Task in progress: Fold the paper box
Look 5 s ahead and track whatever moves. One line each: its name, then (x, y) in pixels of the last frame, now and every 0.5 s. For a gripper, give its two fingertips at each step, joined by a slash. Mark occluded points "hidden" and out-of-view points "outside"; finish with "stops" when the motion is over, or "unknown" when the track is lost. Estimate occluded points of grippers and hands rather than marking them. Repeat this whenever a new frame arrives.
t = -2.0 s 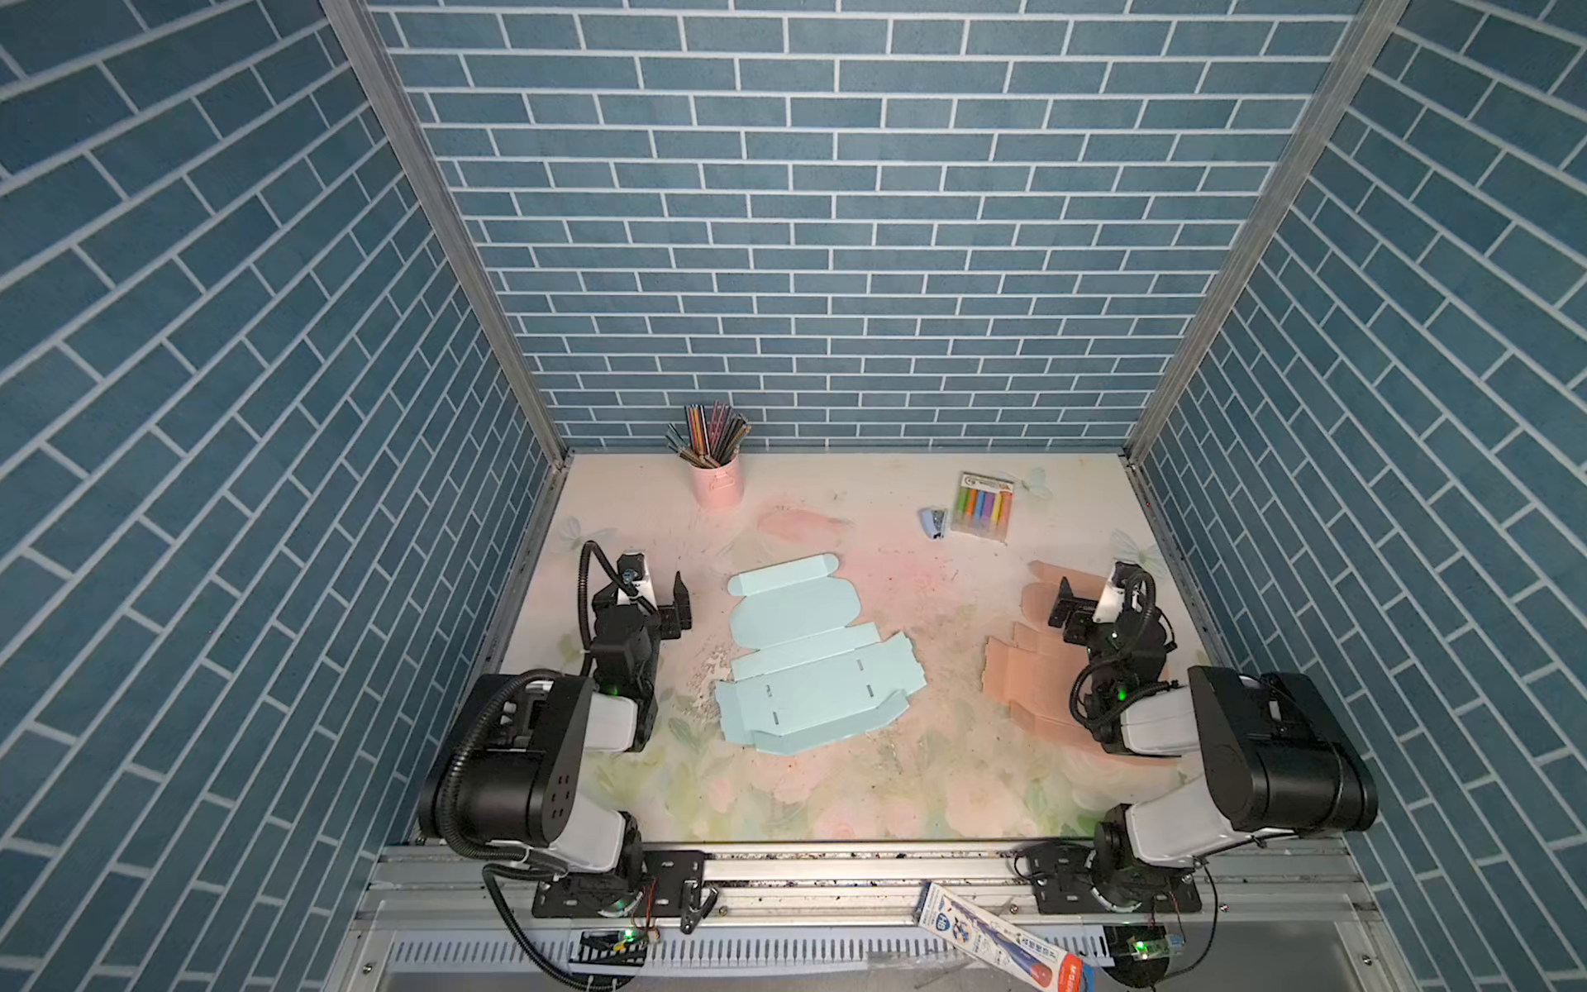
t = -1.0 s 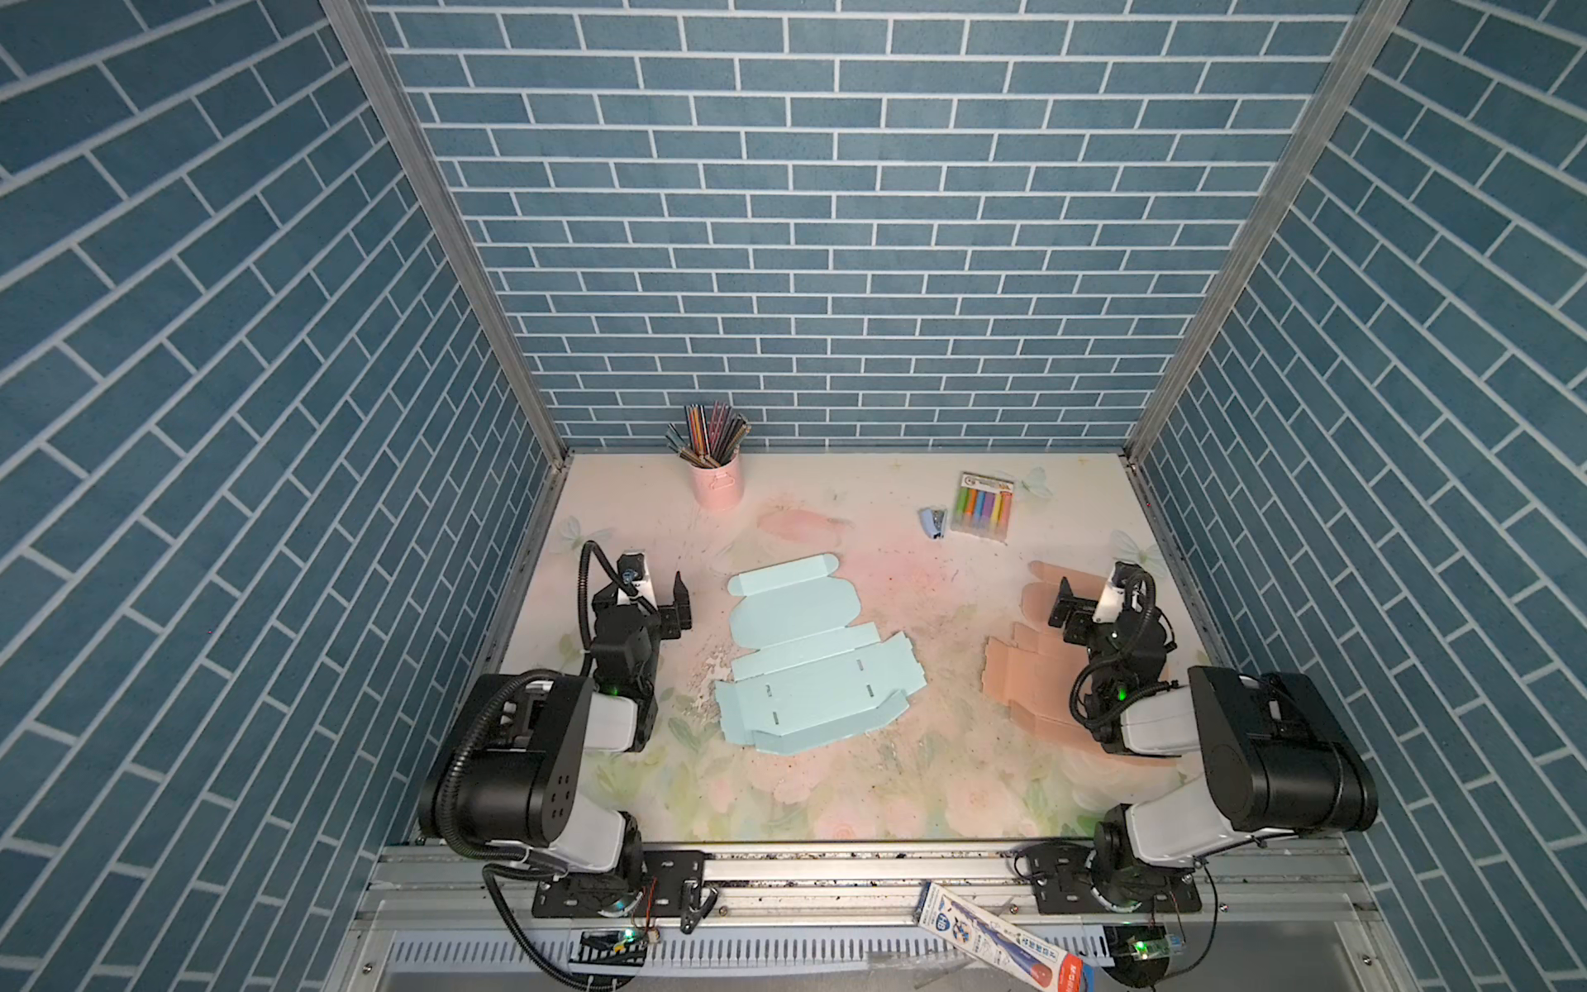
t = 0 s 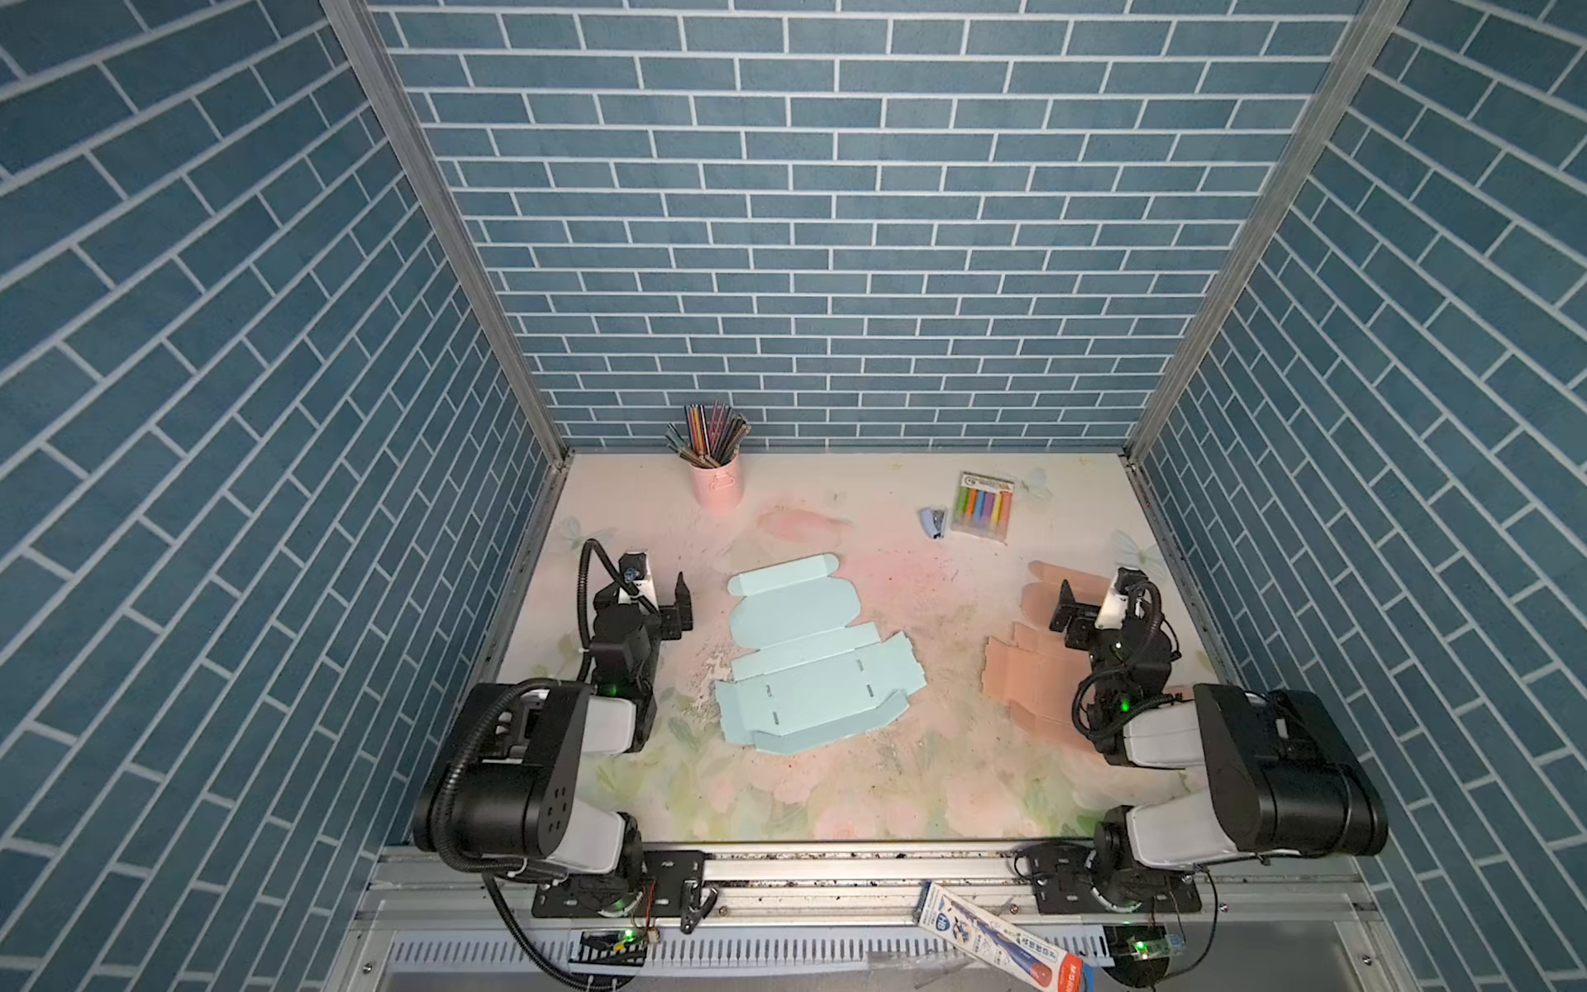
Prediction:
robot's left gripper: (625, 577)/(680, 576) (628, 551)/(687, 549) (732, 594)/(779, 597) (782, 653)/(828, 664) (787, 666)/(833, 677) (783, 668)/(830, 680) (778, 668)/(825, 680) (777, 665)/(824, 677) (774, 664)/(822, 676) (767, 668)/(816, 679) (737, 673)/(787, 679)
robot's right gripper: (1066, 583)/(1128, 593) (1048, 537)/(1113, 548) (921, 641)/(975, 636) (890, 716)/(933, 710) (880, 714)/(910, 713) (885, 715)/(896, 715) (891, 701)/(896, 701) (899, 699)/(901, 698) (898, 694)/(902, 692) (892, 661)/(916, 654) (889, 719)/(918, 713)

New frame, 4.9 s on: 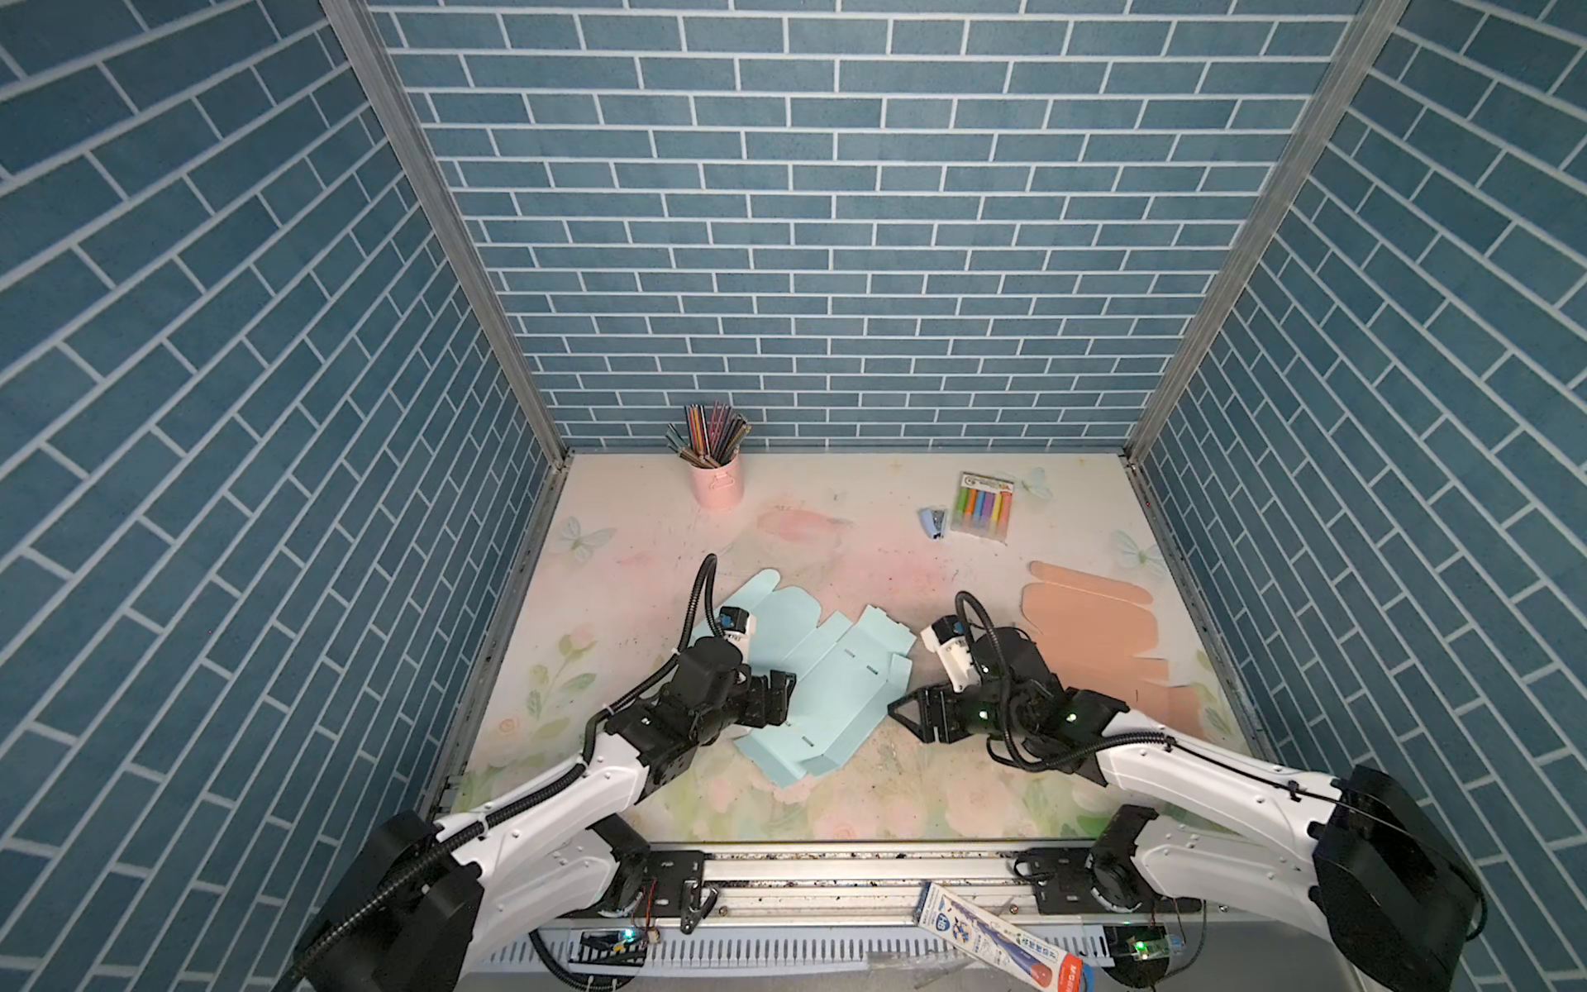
light blue paper box: (803, 677) (803, 677) (803, 677) (803, 678) (811, 682) (819, 687) (826, 689) (833, 689) (840, 684) stops
robot's left gripper: (744, 671)/(794, 678) (735, 698)/(773, 700) (743, 721)/(773, 721) (754, 735)/(779, 733) (788, 763)/(814, 767) (830, 762)/(856, 768) (821, 750)/(846, 755) (807, 739)/(831, 743) (792, 730)/(815, 732) stops
robot's right gripper: (891, 707)/(920, 700) (877, 721)/(904, 719) (869, 713)/(893, 711) (866, 712)/(891, 710) (886, 695)/(910, 697) (897, 691)/(920, 693) (905, 694)/(918, 696) (914, 689)/(917, 690) (918, 650)/(920, 650) stops

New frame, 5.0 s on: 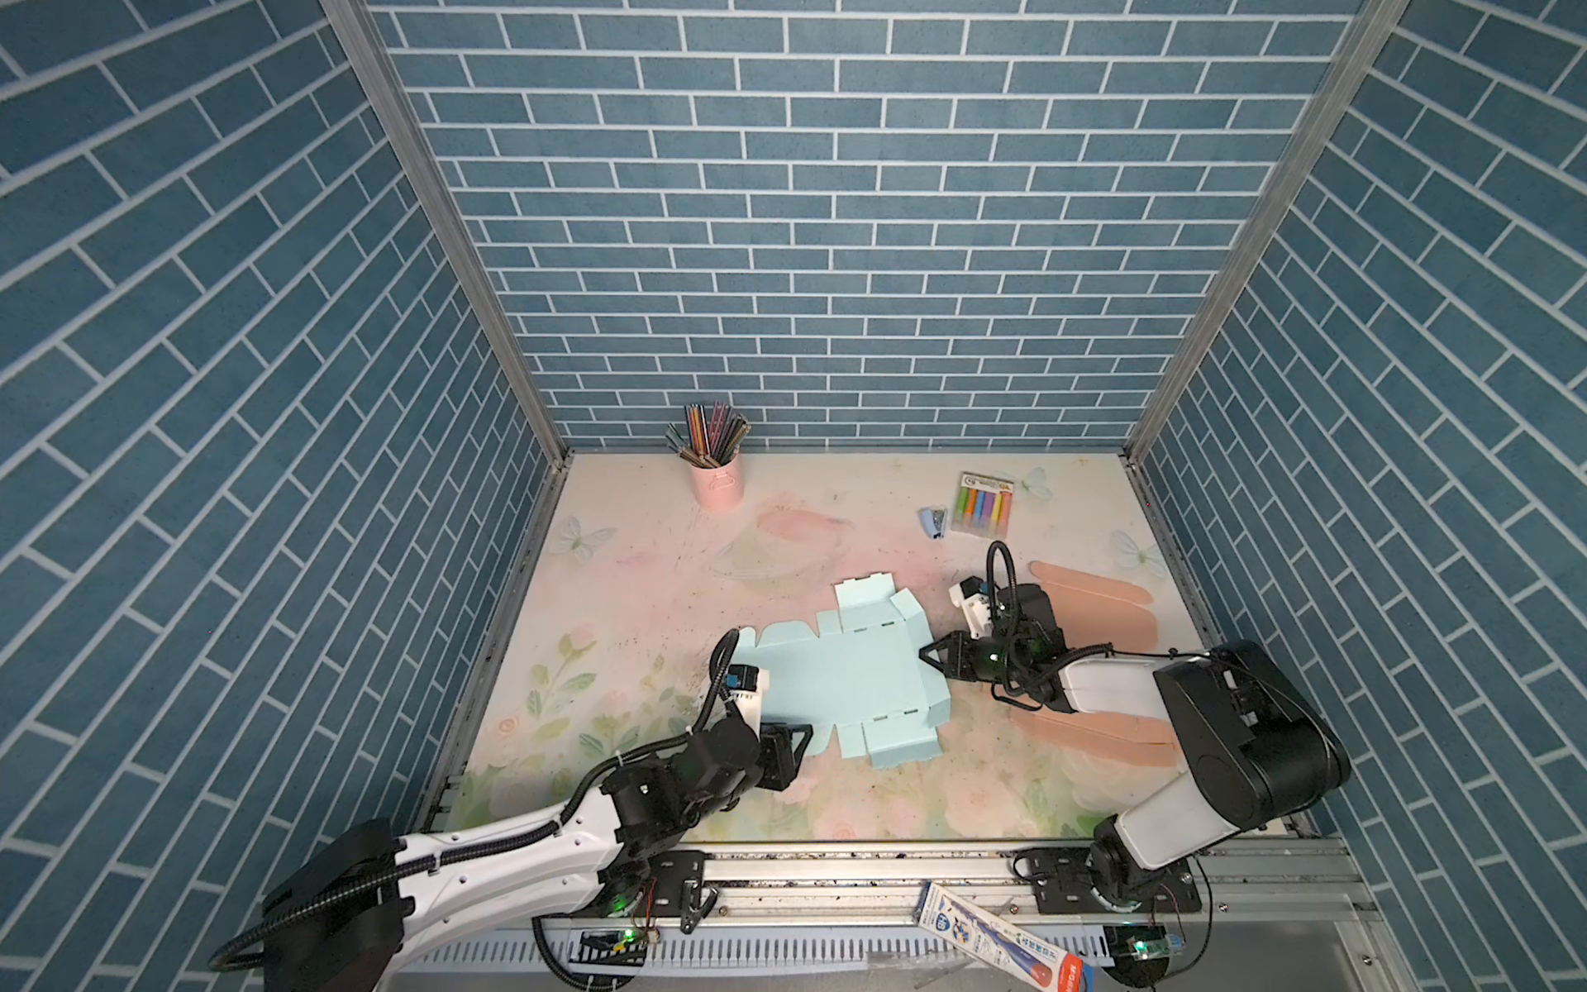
light blue paper box: (846, 677) (842, 683) (828, 694) (824, 701) (831, 694) (837, 690) (844, 692) (849, 706) (854, 722) stops
robot's left gripper: (788, 727)/(811, 730) (795, 714)/(796, 714) (741, 644)/(742, 644) (762, 631)/(762, 631) (768, 632)/(769, 632) (781, 629)/(782, 629) (806, 649)/(807, 650) (807, 664)/(808, 664) (798, 637)/(798, 637) stops
robot's right gripper: (921, 653)/(924, 654) (910, 636)/(912, 636) (891, 639)/(892, 638) (883, 645)/(884, 644) (889, 638)/(890, 637) (894, 634)/(895, 632) (897, 631)/(898, 629) (889, 640)/(890, 639) (887, 649)/(887, 648) (873, 652)/(874, 650) (873, 644)/(874, 643)

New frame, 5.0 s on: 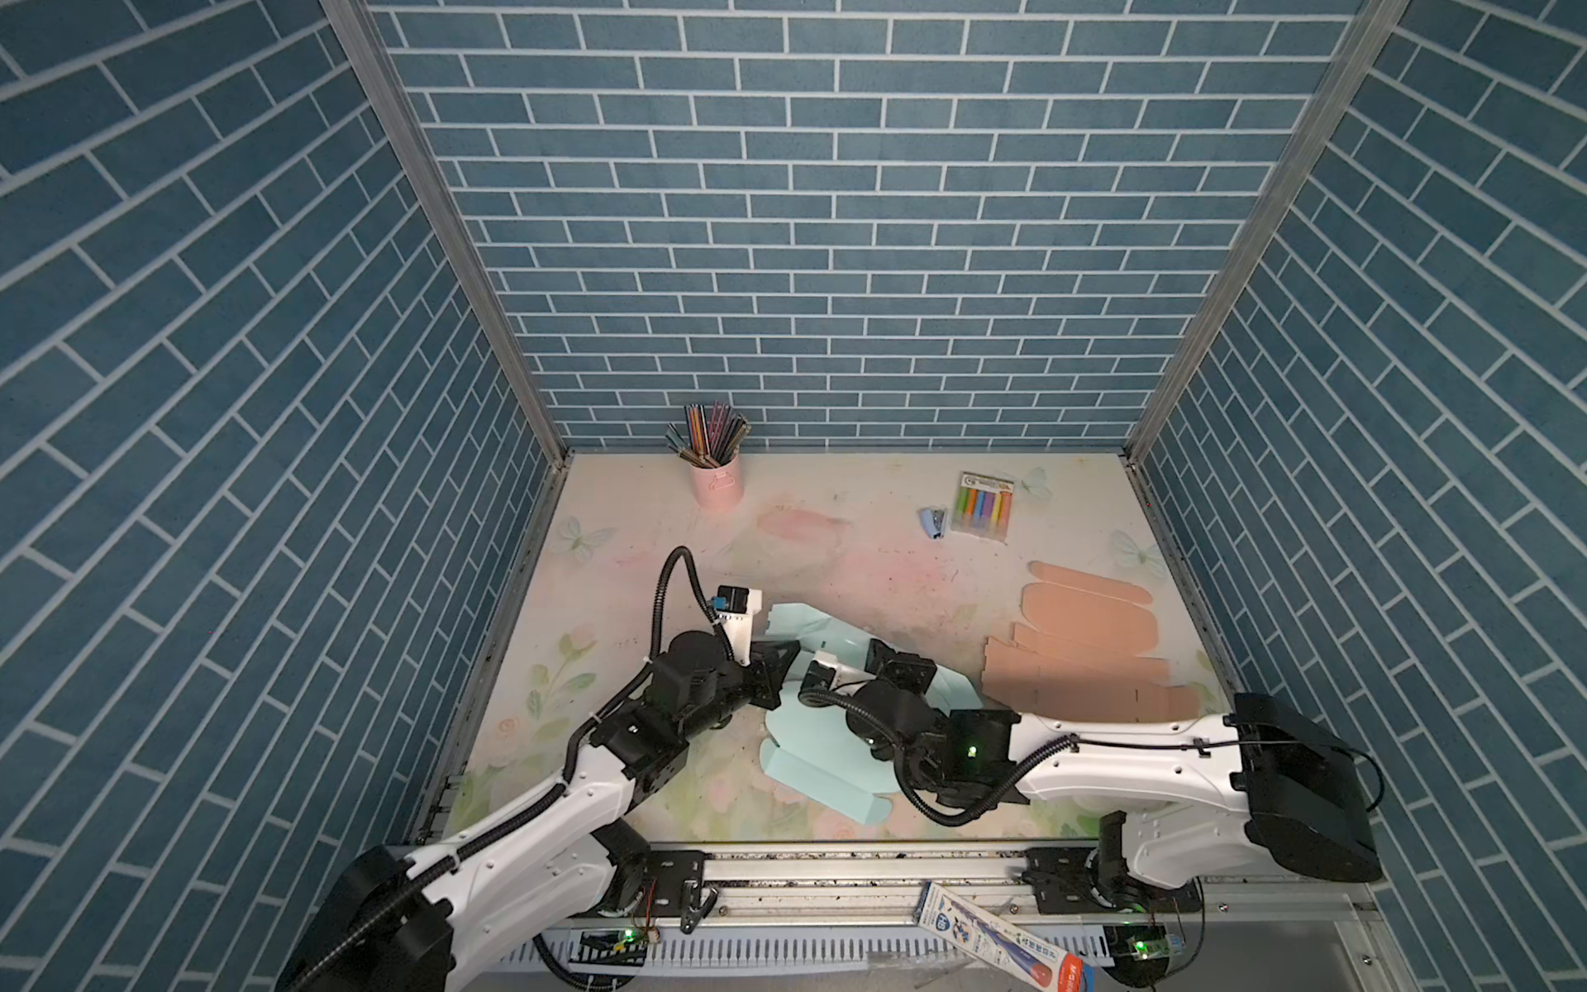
light blue paper box: (858, 714) (863, 720) (868, 726) (869, 729) (873, 729) (870, 732) (870, 732) (870, 732) (870, 732) (868, 734) (858, 747)
robot's left gripper: (797, 644)/(798, 644) (741, 612)/(742, 612) (785, 621)/(785, 621) (788, 643)/(789, 643) (796, 673)/(797, 673) (796, 691)/(799, 692) (791, 686)/(806, 694) (797, 683)/(815, 694) stops
robot's right gripper: (874, 644)/(874, 642) (865, 653)/(865, 652) (861, 653)/(861, 652) (861, 654)/(861, 653) (859, 653)/(859, 652) (855, 659)/(855, 658) (854, 662)/(854, 661) stops

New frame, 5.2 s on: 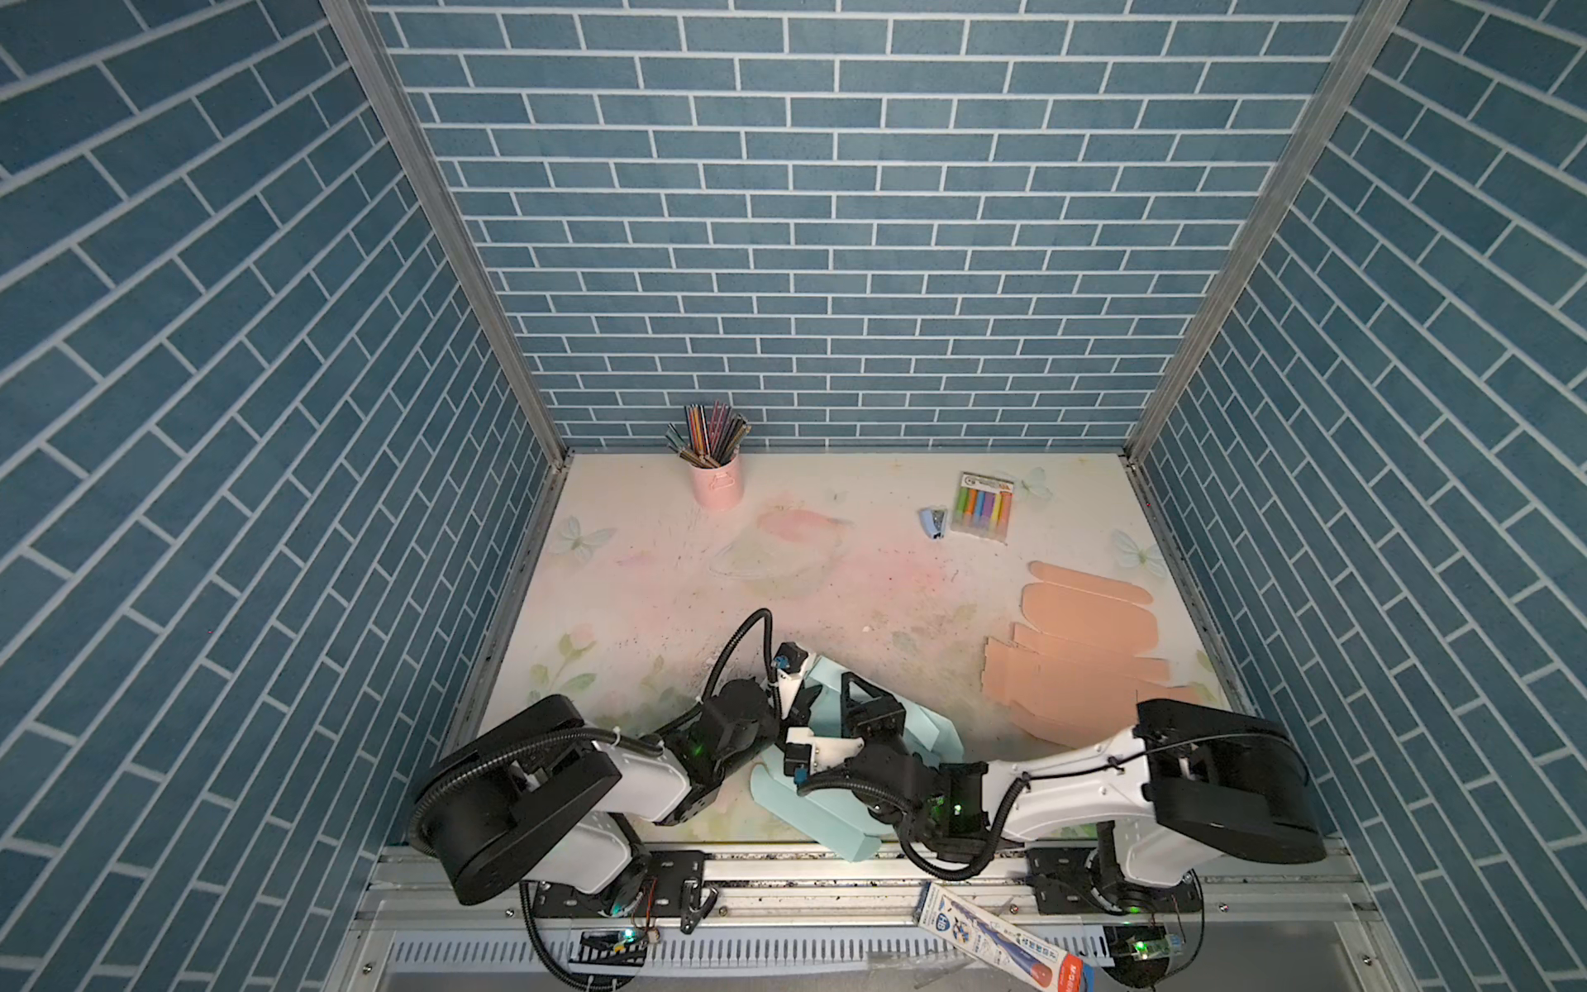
robot's right gripper: (844, 694)/(846, 675) (841, 675)/(870, 637) (830, 659)/(856, 636) (822, 679)/(838, 666) (827, 681)/(841, 671) (833, 681)/(846, 673) (836, 679)/(848, 672) (834, 679)/(845, 675) (857, 647)/(871, 641) (859, 635)/(870, 630) (857, 660)/(863, 651)

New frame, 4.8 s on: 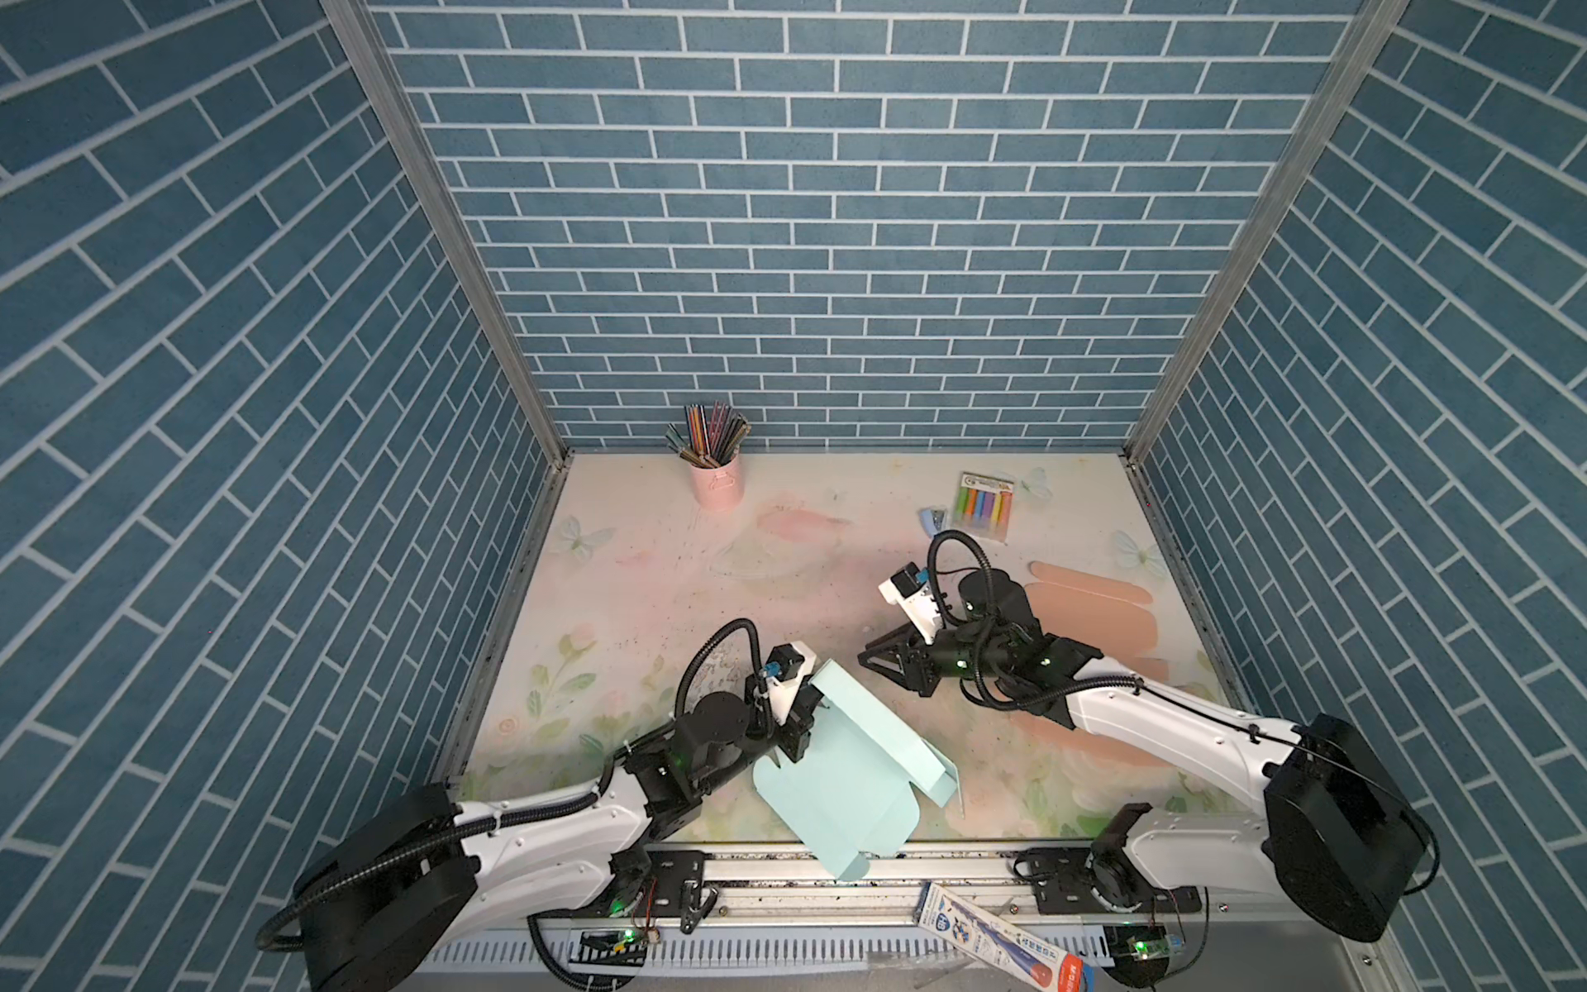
robot's right gripper: (859, 659)/(866, 650) (845, 676)/(850, 668) (837, 672)/(842, 664) (838, 679)/(843, 672) (834, 690)/(839, 685) (833, 687)/(838, 683) (833, 693)/(837, 689) (835, 690)/(840, 686) (837, 692)/(842, 688) (838, 691)/(842, 687) (865, 661)/(871, 656)

